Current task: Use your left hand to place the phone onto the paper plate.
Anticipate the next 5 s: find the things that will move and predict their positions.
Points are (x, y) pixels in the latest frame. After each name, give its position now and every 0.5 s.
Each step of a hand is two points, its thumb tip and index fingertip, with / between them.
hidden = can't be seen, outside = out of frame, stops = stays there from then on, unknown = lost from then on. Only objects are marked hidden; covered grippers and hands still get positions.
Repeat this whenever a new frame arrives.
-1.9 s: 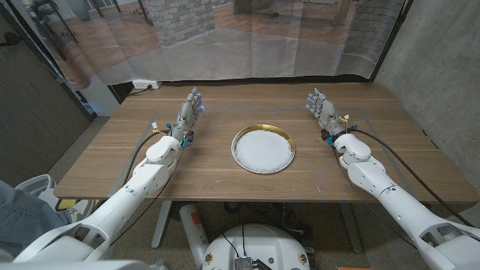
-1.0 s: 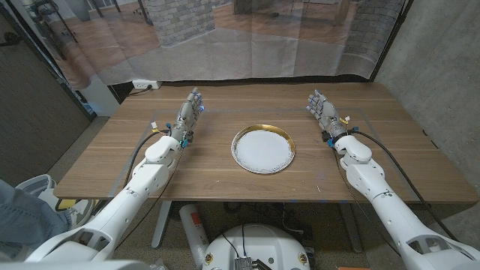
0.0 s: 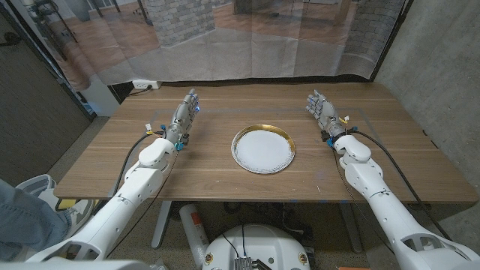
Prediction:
left robot hand: (194, 94)/(193, 89) (192, 94)/(190, 89) (188, 94)/(186, 89) (184, 93)/(181, 89) (180, 92)/(177, 90) (175, 92)/(173, 91) (174, 92)/(171, 91) (171, 92)/(169, 91) (167, 93)/(165, 93) (164, 95)/(162, 94) (163, 97)/(159, 96)

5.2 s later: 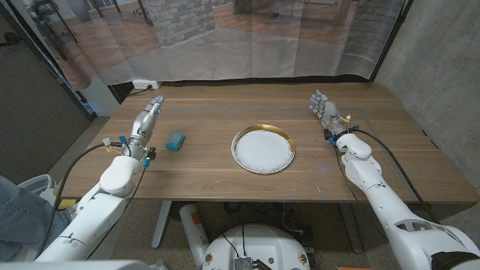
left robot hand: (163, 97)/(158, 97) (162, 99)/(155, 97) (161, 101)/(152, 97) (160, 102)/(149, 97) (164, 104)/(151, 97) (167, 107)/(152, 97) (168, 111)/(152, 99) (169, 115)/(151, 100) (170, 118)/(152, 102) (171, 120)/(154, 105) (174, 122)/(158, 106)

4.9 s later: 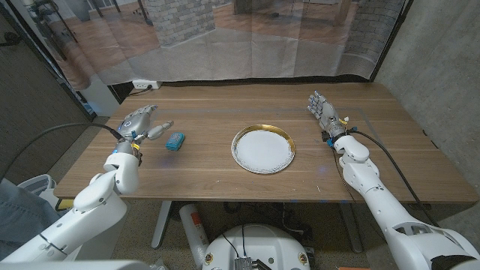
left robot hand: (173, 122)/(157, 106) (178, 124)/(163, 108) (181, 127)/(167, 112) (183, 130)/(171, 116) (184, 132)/(174, 118) (185, 135)/(176, 121) (187, 137)/(179, 124) (188, 139)/(180, 125) (190, 142)/(182, 128) (187, 143)/(183, 130) (185, 143)/(184, 133)

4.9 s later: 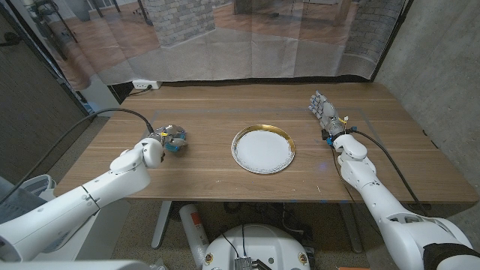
teal toy phone: (175, 142) (175, 143) (175, 143) (175, 140) (175, 138) (175, 136) (175, 133) (176, 129) (180, 125) (185, 121) (190, 117)
left robot hand: (185, 143)/(184, 133) (182, 144)/(184, 135) (182, 144)/(185, 136) (183, 142)/(185, 134) (183, 140)/(186, 132) (184, 138)/(186, 130) (184, 135)/(186, 126) (184, 130)/(187, 121) (187, 125)/(190, 116) (192, 122)/(195, 112) (198, 120)/(201, 108)

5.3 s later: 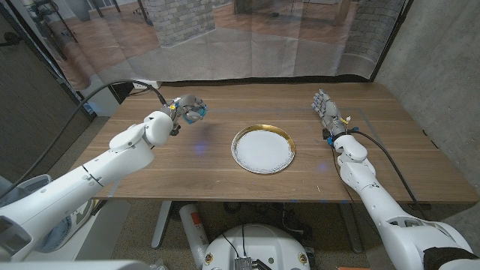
teal toy phone: (194, 116) (200, 114) (207, 112) (213, 112) (221, 112) (228, 114) (234, 116) (239, 118) (244, 121) (250, 125) (253, 129)
left robot hand: (202, 118)/(205, 106) (207, 117)/(212, 106) (212, 116)/(219, 105) (218, 116)/(225, 105) (225, 117)/(232, 106) (231, 118)/(239, 108) (236, 119)/(245, 111) (242, 122)/(251, 114) (246, 125)/(256, 117) (250, 128)/(261, 121) (253, 132)/(265, 126)

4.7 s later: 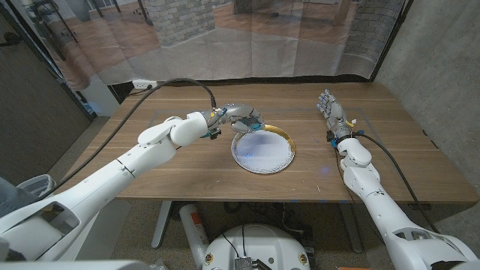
teal toy phone: (252, 127) (254, 130) (256, 134) (258, 137) (259, 140) (259, 142) (259, 144) stops
left robot hand: (252, 130)/(263, 123) (253, 133)/(266, 127) (255, 137)/(268, 131) (256, 140)/(270, 135) (257, 144)/(271, 138) (258, 146)/(271, 139) (259, 148)/(271, 140) stops

